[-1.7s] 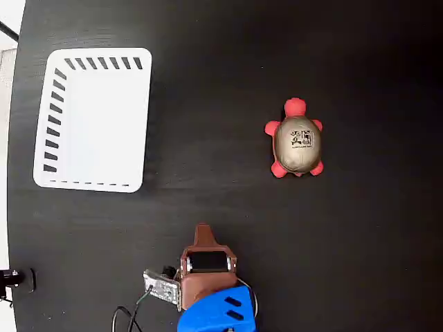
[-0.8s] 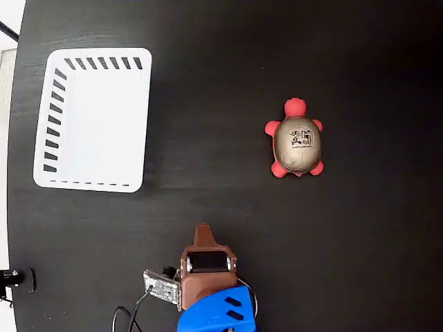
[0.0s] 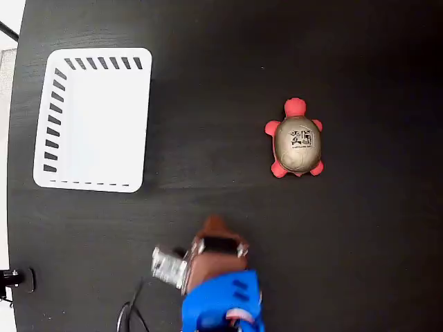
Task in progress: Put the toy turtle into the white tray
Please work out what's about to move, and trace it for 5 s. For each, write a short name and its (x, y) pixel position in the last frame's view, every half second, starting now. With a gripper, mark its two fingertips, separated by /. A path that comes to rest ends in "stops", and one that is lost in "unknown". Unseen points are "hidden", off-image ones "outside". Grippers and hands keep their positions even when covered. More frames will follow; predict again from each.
toy turtle with gold shell and red limbs: (296, 141) (296, 141) (296, 141) (296, 141) (296, 141) hidden hidden hidden (296, 141) (296, 141) (258, 120)
brown gripper on blue arm: (215, 216)/(214, 221) (260, 182)/(240, 193) (305, 148)/(265, 165) (324, 138)/(275, 155) (325, 140)/(274, 156) (323, 133)/(272, 149) (320, 132)/(271, 148) (320, 136)/(272, 150) (317, 141)/(275, 153) (315, 142)/(278, 153) (277, 116)/(243, 135)

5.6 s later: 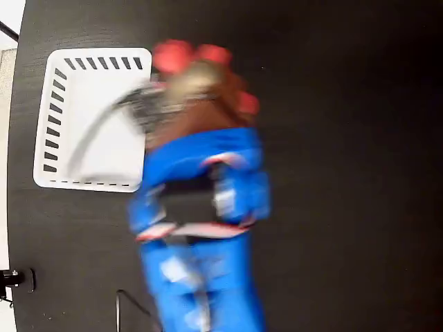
toy turtle with gold shell and red limbs: (201, 89) (132, 91) (90, 96) (90, 104) (90, 111) (92, 113) (93, 115) (99, 107) (102, 103) stops
brown gripper on blue arm: (220, 76)/(190, 109) (141, 70)/(131, 112) (93, 70)/(95, 116) (91, 77)/(97, 123) (90, 83)/(99, 129) (91, 85)/(100, 131) (92, 87)/(101, 133) (88, 84)/(103, 137) (86, 83)/(103, 139) (84, 84)/(100, 140) (77, 106)/(89, 147)

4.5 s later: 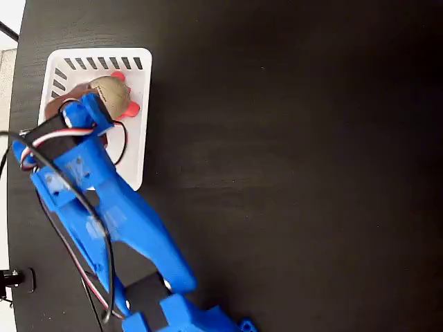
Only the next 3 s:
brown gripper on blue arm: (83, 85)/(99, 140) (79, 108)/(90, 147) (110, 142)/(111, 153) (160, 180)/(161, 188) (198, 210)/(198, 215) (201, 218)/(201, 222) (204, 224)/(204, 228)

